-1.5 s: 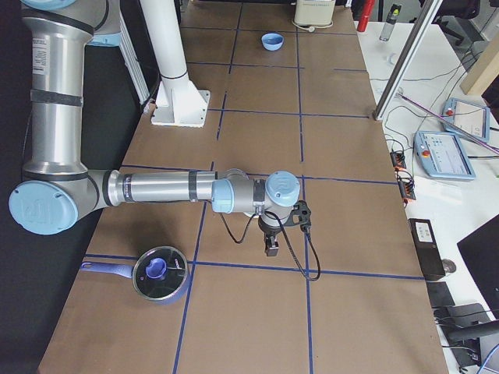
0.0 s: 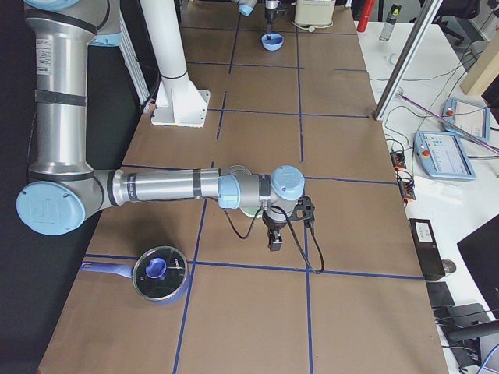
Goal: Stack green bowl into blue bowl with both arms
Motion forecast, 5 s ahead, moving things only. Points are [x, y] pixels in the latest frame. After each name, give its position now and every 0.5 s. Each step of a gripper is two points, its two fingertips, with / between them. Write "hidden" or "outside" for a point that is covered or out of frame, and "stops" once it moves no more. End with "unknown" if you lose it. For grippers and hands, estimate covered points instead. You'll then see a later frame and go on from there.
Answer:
blue bowl: [272, 41] [280, 46] [288, 50] [287, 64] [277, 89] [271, 106] stops
robot's left gripper: [271, 36]/[270, 41] [271, 42]/[271, 43] [280, 46]/[281, 47] [288, 65]/[288, 66] [272, 96]/[273, 97] [268, 102]/[268, 103] [269, 99]/[270, 102] [281, 64]/[284, 72] [298, 17]/[296, 25] outside outside
robot's right gripper: [268, 220]/[271, 246] [268, 221]/[271, 246] [268, 221]/[271, 246] [268, 221]/[271, 246] [267, 221]/[270, 247] [267, 222]/[270, 247] [269, 220]/[272, 245] [277, 207]/[281, 232] [280, 196]/[281, 220] [274, 194]/[273, 217] [268, 196]/[265, 217]

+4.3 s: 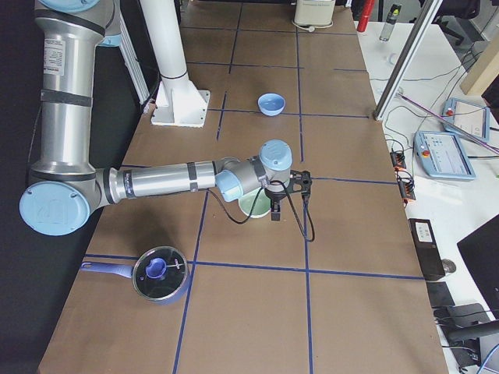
blue bowl: [271, 104] [271, 104] [271, 104] [271, 104] [271, 104] [271, 104] [271, 104] [271, 104] [271, 104] [271, 109] [271, 117]
green bowl: [254, 203] [254, 203] [255, 201] [256, 199] [259, 192] [276, 142] [290, 101] [282, 101] [275, 101] [272, 106] [272, 114]
robot's left gripper: outside/[295, 4] outside stops
robot's right gripper: [277, 193]/[277, 217] [271, 195]/[269, 217] [262, 203]/[260, 223] [255, 213]/[255, 227] [257, 205]/[257, 206] [281, 154]/[281, 155] [283, 107]/[282, 108] [272, 103]/[271, 104] [266, 108]/[266, 109] [266, 110]/[265, 112] [280, 106]/[276, 115]

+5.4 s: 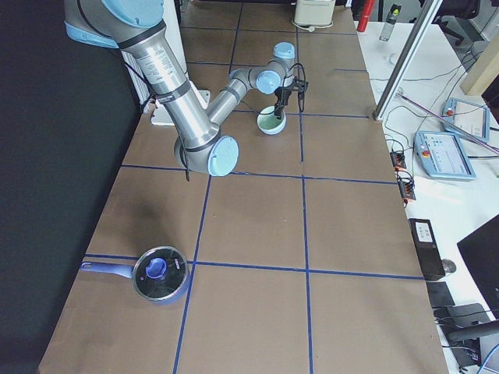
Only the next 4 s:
robot's right gripper: [285, 106]/[279, 119] [292, 110]/[287, 124] [308, 151]/[310, 168] [290, 212]/[295, 236] [265, 240]/[269, 266] stops

